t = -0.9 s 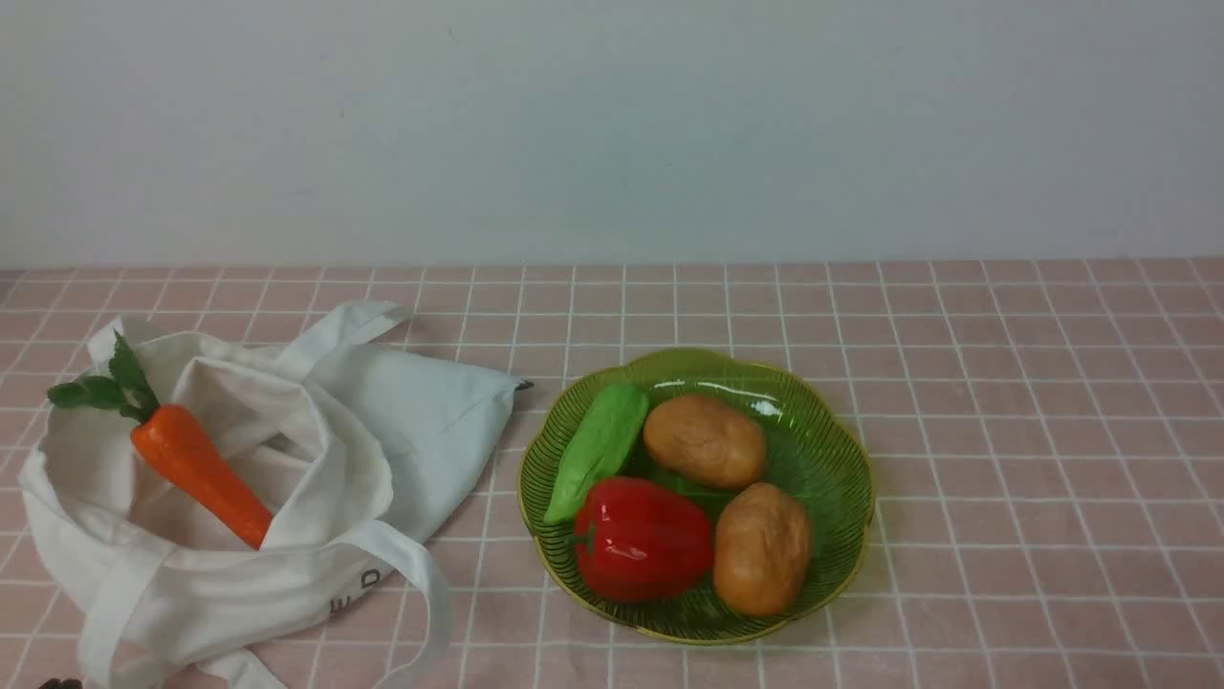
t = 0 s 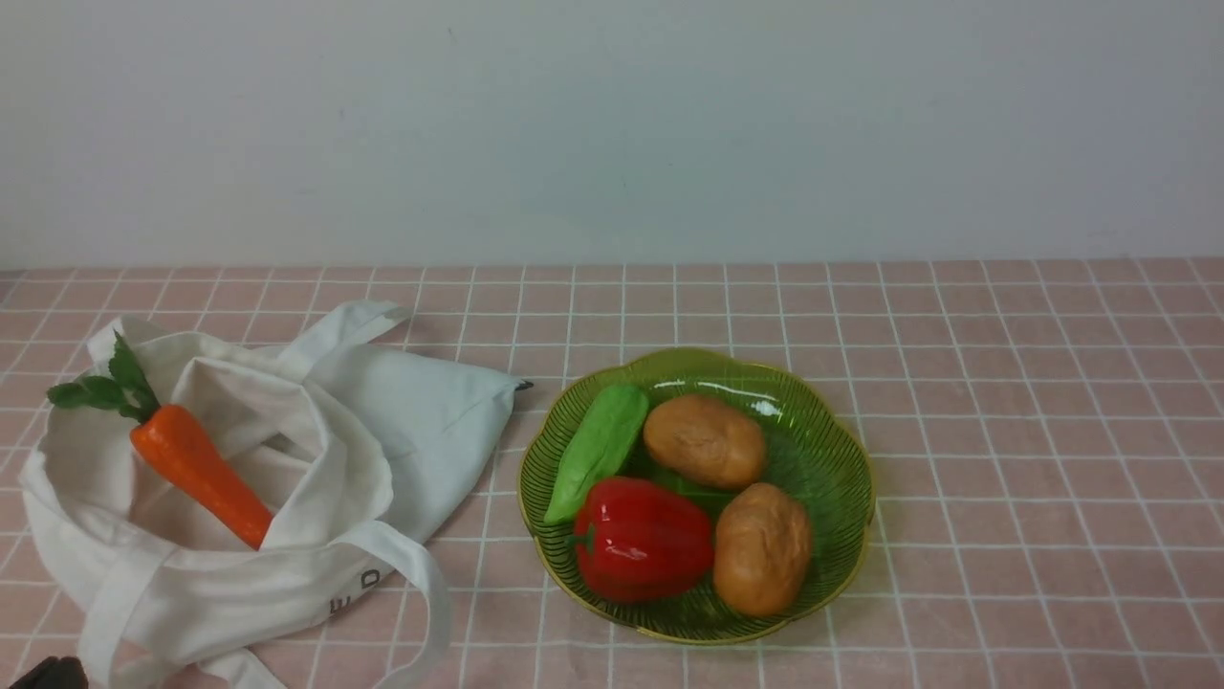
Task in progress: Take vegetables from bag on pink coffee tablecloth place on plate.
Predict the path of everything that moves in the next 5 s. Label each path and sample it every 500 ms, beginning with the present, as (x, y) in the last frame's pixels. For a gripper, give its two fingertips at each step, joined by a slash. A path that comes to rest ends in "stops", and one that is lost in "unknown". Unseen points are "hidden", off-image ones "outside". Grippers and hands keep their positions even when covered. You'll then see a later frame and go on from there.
orange carrot with green leaves: (180, 450) (180, 450) (180, 450) (180, 450) (180, 450) (180, 451) (179, 453) (228, 377) (478, 218) (659, 413) (655, 427)
robot's left gripper: (69, 687)/(69, 687) outside (82, 446)/(82, 446) (129, 401)/(129, 401) (76, 387)/(121, 380) (119, 447)/(195, 429) (150, 434)/(206, 421) (119, 383)/(179, 367) (437, 182)/(497, 176) (624, 370)/(673, 373) (557, 362)/(651, 369)

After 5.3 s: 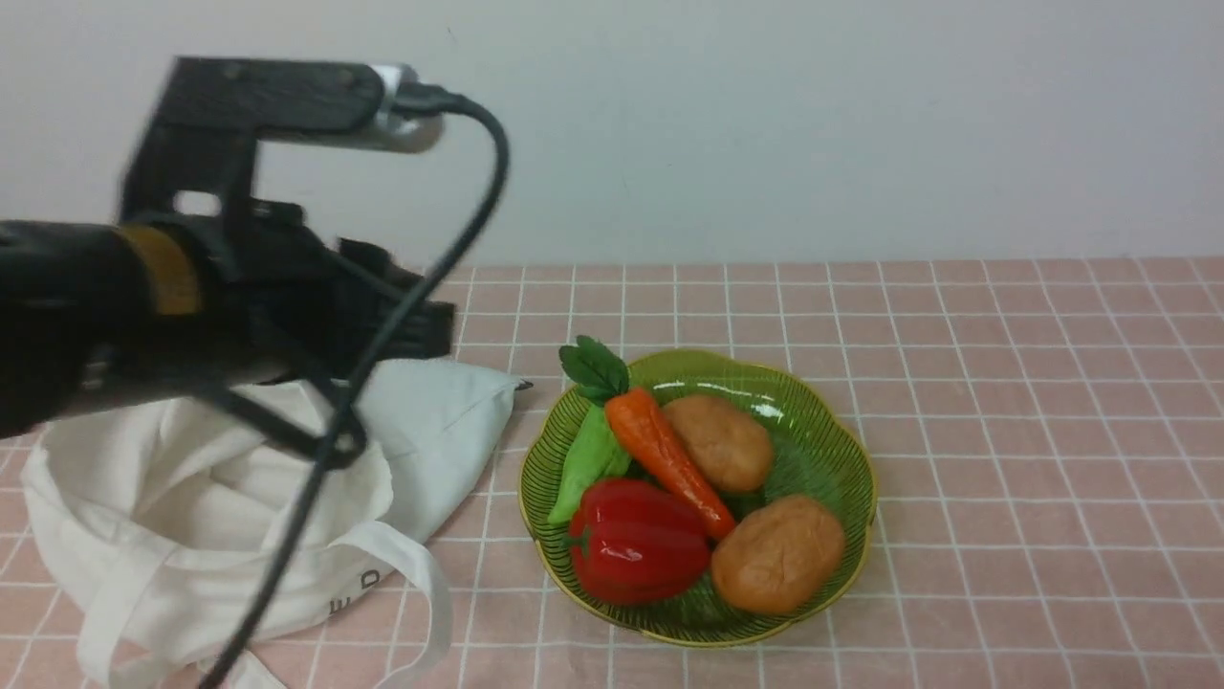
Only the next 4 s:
robot's left gripper: (397, 295)/(437, 301) outside outside outside outside stops

